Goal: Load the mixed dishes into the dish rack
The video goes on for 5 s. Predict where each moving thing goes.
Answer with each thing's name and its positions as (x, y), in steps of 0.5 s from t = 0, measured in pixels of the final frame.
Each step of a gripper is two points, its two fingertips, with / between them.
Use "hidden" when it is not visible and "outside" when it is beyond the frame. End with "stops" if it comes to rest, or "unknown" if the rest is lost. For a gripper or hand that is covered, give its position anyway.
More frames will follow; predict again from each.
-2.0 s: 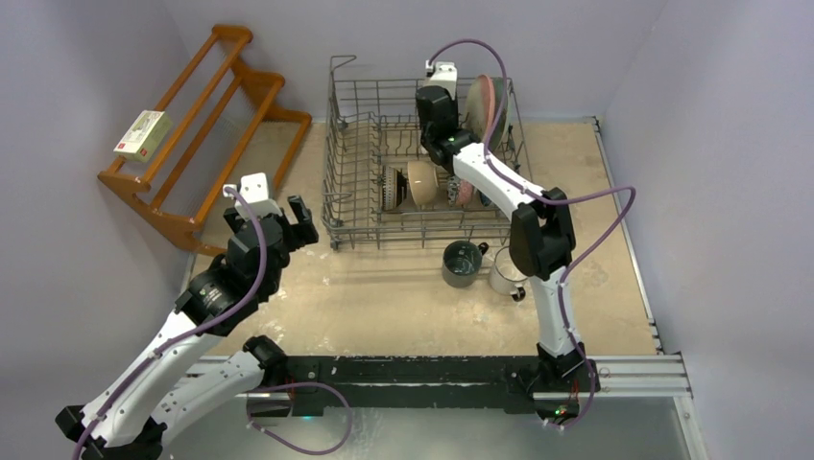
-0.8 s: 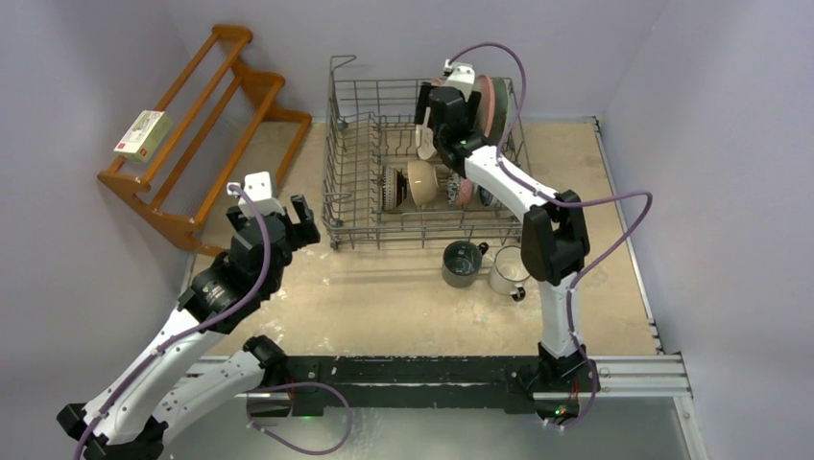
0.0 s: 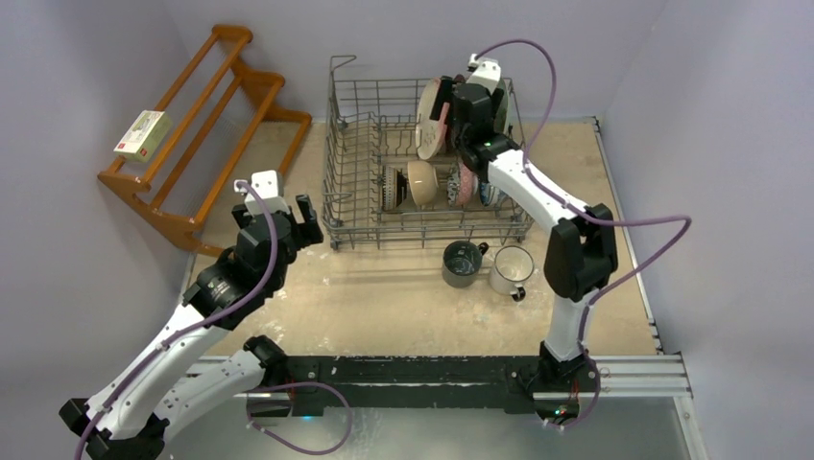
dark grey-green mug: (462, 263) (462, 263) (462, 263) (462, 263) (462, 263) (462, 263) (462, 263) (460, 264) (453, 271) (416, 295) (394, 297)
white ribbed mug with black handle: (511, 271) (511, 271) (511, 271) (511, 271) (511, 271) (511, 271) (508, 272) (499, 273) (490, 276) (451, 287) (427, 280)
robot's right gripper: (443, 99)/(477, 106) (455, 99)/(491, 104) (473, 146)/(508, 148) (486, 217)/(514, 218) (484, 246)/(509, 248) (477, 258)/(501, 260) (473, 265)/(494, 267) (472, 268)/(482, 269) (470, 271)/(475, 271) (429, 288)/(434, 287) (399, 286)/(402, 284)

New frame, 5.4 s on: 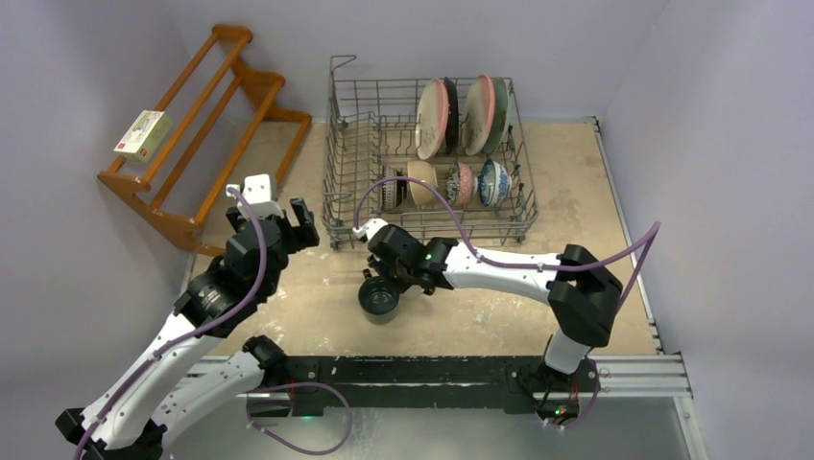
dark grey-green mug: (378, 299) (378, 299) (378, 299) (378, 299) (378, 299) (375, 299) (367, 293) (366, 269) (364, 247) (358, 233) (356, 219)
robot's left gripper: (271, 217)/(310, 212) (280, 220)/(318, 216) (315, 262)/(347, 260) (335, 291)/(364, 289) (350, 302)/(368, 301) (360, 303)/(363, 303) (351, 297)/(354, 297) (354, 267)/(357, 267) (349, 238)/(351, 239) (340, 214)/(343, 217) (339, 197)/(342, 200)
robot's right gripper: (388, 284)/(393, 280) (381, 265)/(396, 254) (406, 243)/(426, 234) (416, 250)/(436, 242) (425, 253)/(446, 246) (426, 256)/(446, 249) (424, 257)/(444, 251) (416, 254)/(446, 247) (416, 246)/(444, 233) (394, 250)/(413, 231) (376, 235)/(390, 218)

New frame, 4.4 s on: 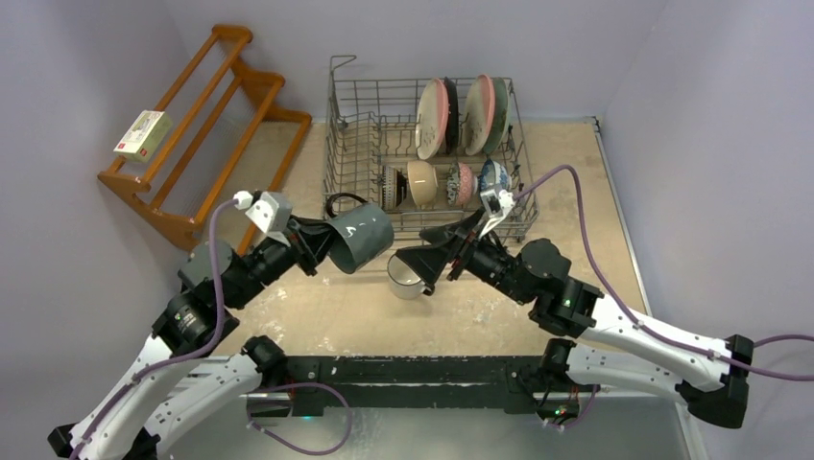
dark grey-green mug: (359, 235) (357, 222) (353, 213) (350, 210) (348, 210) (347, 212) (347, 211) (348, 209) (352, 196) (365, 155) (380, 121)
robot's left gripper: (343, 219)/(346, 222) (341, 202)/(344, 205) (335, 189)/(338, 192) (332, 186)/(335, 190) (331, 187)/(334, 190) (333, 190)/(336, 194) (332, 188)/(336, 192) (332, 188)/(341, 197) (308, 182)/(346, 218) (297, 187)/(339, 220) (309, 202)/(349, 231)
robot's right gripper: (398, 249)/(419, 231) (379, 241)/(393, 222) (371, 220)/(383, 214) (360, 202)/(368, 200) (354, 204)/(360, 200) (354, 206)/(357, 200) (351, 203)/(353, 198) (350, 204)/(353, 199) (349, 191)/(363, 185) (356, 145)/(388, 138) (363, 125)/(396, 108)

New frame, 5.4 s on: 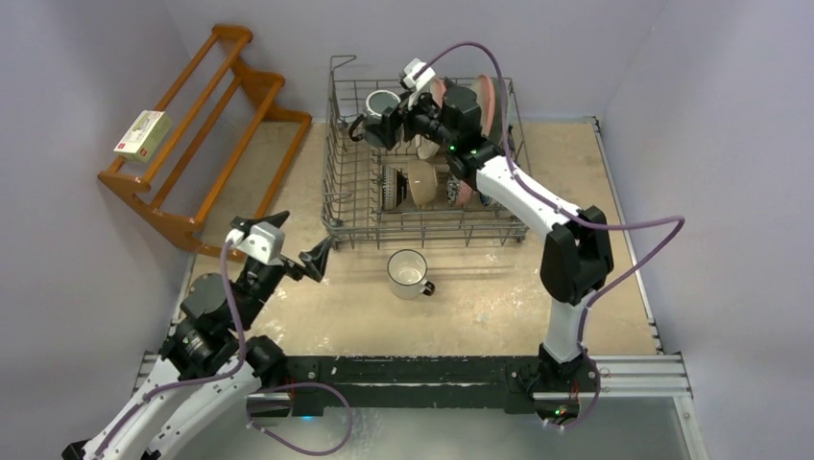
dark grey-green mug: (379, 119) (373, 133) (368, 135) (354, 145) stops
robot's left gripper: (290, 210)/(334, 232) (273, 210)/(319, 224) (271, 210)/(318, 224) (273, 209)/(320, 224) (274, 209)/(320, 224) (274, 209)/(320, 224) (274, 209)/(320, 224) (273, 209)/(320, 224) (265, 212)/(312, 219) (274, 215)/(319, 220) (305, 230)/(343, 232)
robot's right gripper: (368, 124)/(392, 100) (365, 140)/(381, 115) (358, 142)/(374, 118) (345, 152)/(360, 129) (345, 150)/(363, 125) (345, 148)/(364, 124) (344, 128)/(365, 103) (358, 128)/(384, 107) (380, 126)/(408, 109) (404, 167)/(427, 146) (439, 180)/(467, 165)

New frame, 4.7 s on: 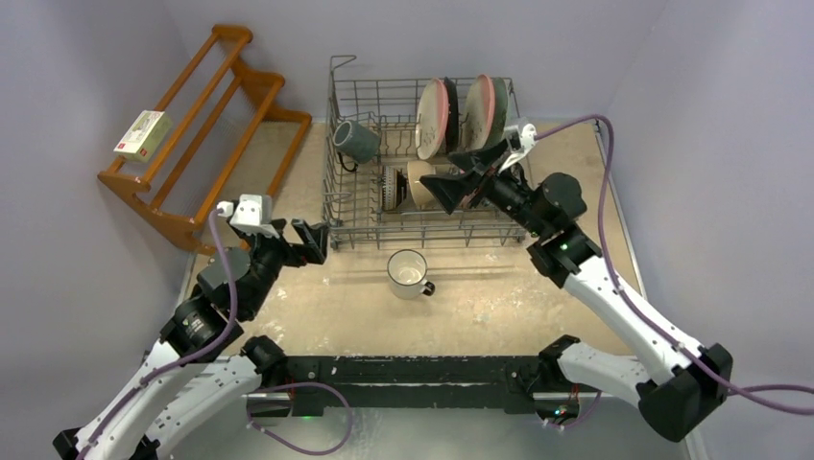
white ribbed mug with black handle: (408, 274) (408, 274) (408, 274) (408, 274) (408, 274) (409, 275) (410, 280) (408, 286) (407, 276) (406, 253) (405, 233)
robot's left gripper: (286, 217)/(329, 221) (332, 244)/(364, 244) (372, 272)/(401, 274) (375, 269)/(399, 266) (380, 268)/(399, 267) (385, 271)/(398, 270) (392, 271)/(395, 271) (390, 277)/(393, 277) (390, 270)/(392, 270) (381, 238)/(383, 238) (381, 219)/(382, 219)
robot's right gripper: (424, 174)/(448, 154) (451, 179)/(482, 167) (458, 183)/(492, 177) (463, 192)/(497, 186) (463, 197)/(498, 191) (463, 197)/(498, 191) (463, 197)/(498, 191) (463, 202)/(498, 195) (462, 206)/(495, 199) (450, 214)/(476, 206) (440, 230)/(451, 222)

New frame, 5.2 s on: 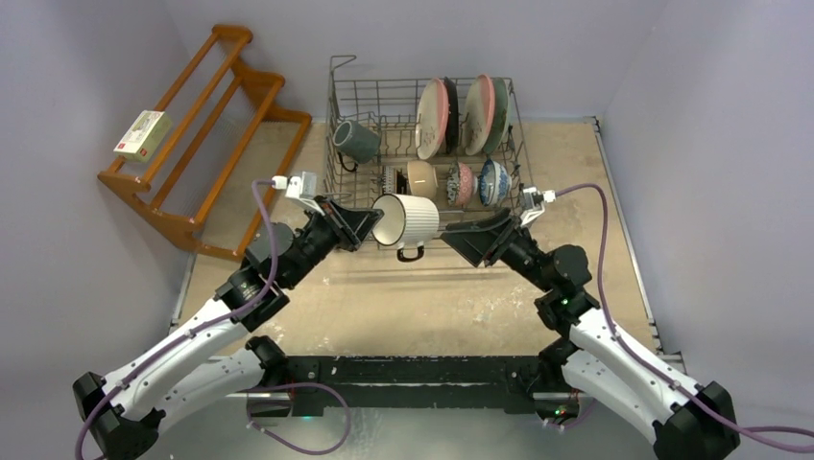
white ribbed mug with black handle: (406, 224) (406, 210) (411, 208) (414, 216) (415, 221) (417, 226) (413, 225) (403, 199) (385, 163) (374, 152) (369, 145)
robot's left gripper: (379, 209)/(381, 209) (378, 196)/(380, 196) (383, 195)/(384, 195) (387, 201)/(388, 202) (389, 203)/(389, 204) (391, 206)/(392, 207) (389, 206)/(391, 208) (362, 202)/(371, 205) (320, 202)/(337, 204) (305, 221)/(327, 223) (298, 228)/(327, 231)
robot's right gripper: (443, 232)/(448, 224) (442, 232)/(434, 228) (437, 226)/(421, 222) (437, 211)/(418, 205) (431, 210)/(413, 201) (430, 221)/(412, 214) (427, 219)/(412, 213) (412, 200)/(408, 191) (376, 145)/(399, 137) (365, 151)/(397, 139) (358, 145)/(389, 130)

